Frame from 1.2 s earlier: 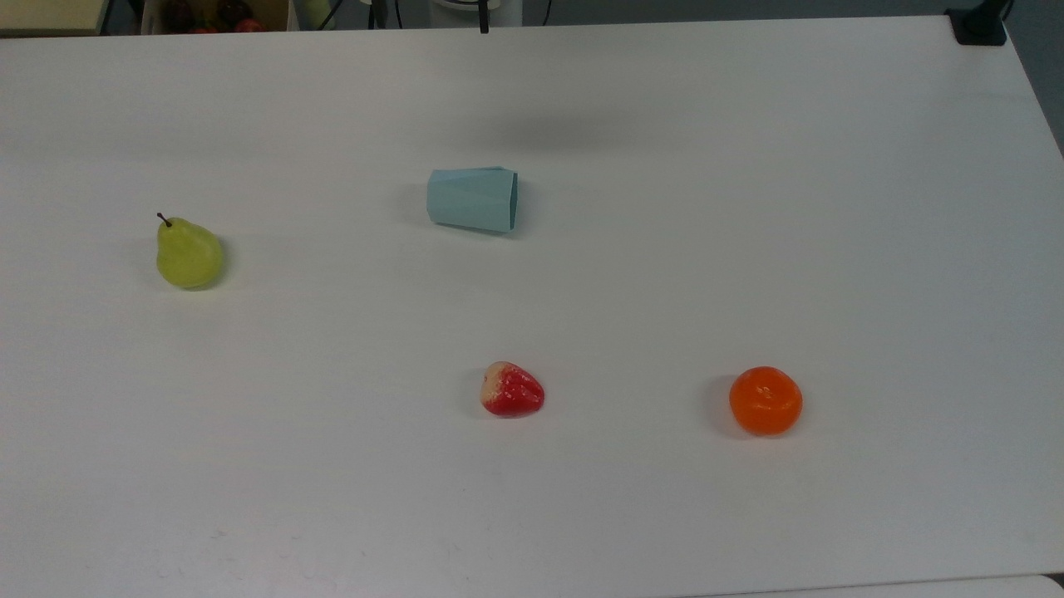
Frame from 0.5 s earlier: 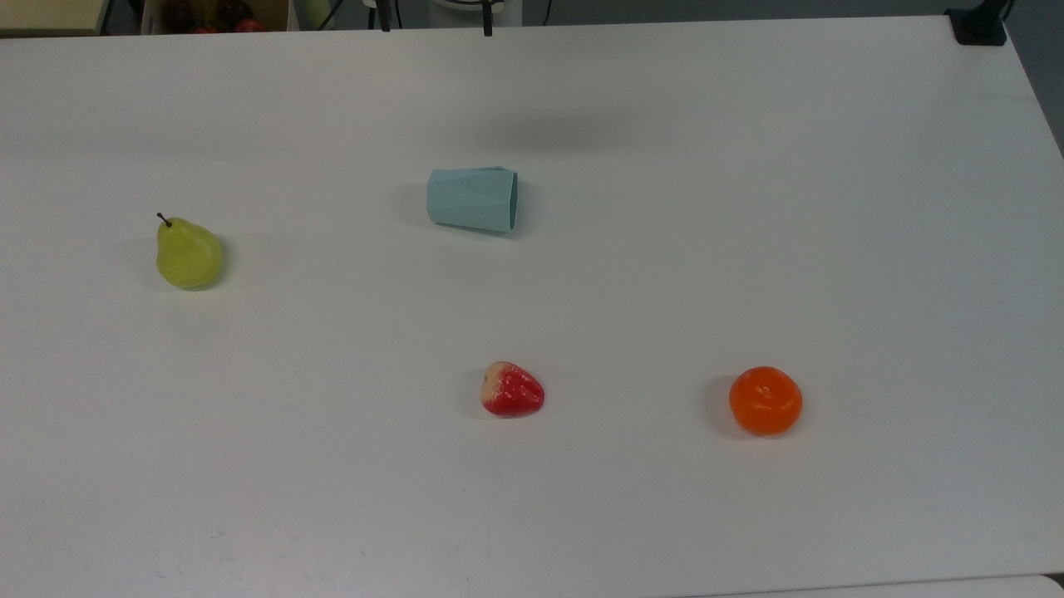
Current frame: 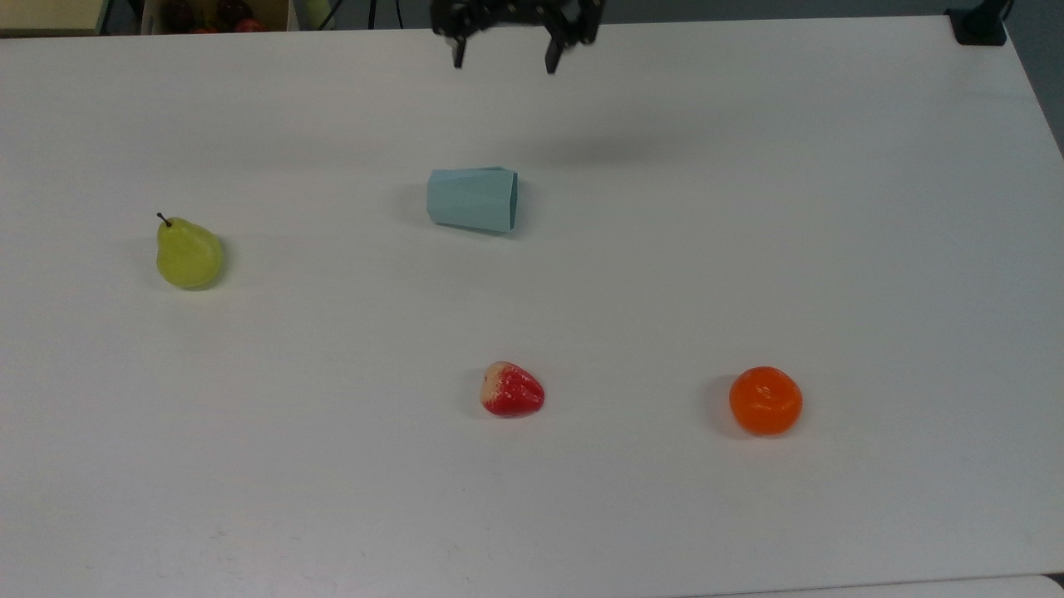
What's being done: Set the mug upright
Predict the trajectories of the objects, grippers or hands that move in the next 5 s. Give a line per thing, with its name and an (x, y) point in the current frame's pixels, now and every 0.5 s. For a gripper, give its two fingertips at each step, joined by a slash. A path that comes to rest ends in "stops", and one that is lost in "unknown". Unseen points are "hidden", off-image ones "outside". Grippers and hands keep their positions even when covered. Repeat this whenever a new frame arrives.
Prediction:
teal faceted mug: (474, 199) (474, 199) (474, 199) (471, 194) (466, 186) (474, 152) (522, 178) (558, 201) (576, 212) stops
gripper: (459, 61)/(544, 66) (492, 130)/(558, 145) (482, 168)/(537, 188) (452, 175)/(498, 193) (447, 174)/(451, 175) (431, 134)/(434, 135) (495, 178)/(498, 177) (536, 210)/(539, 209) (547, 233)/(550, 231) (529, 237)/(566, 220) (477, 154)/(556, 141)

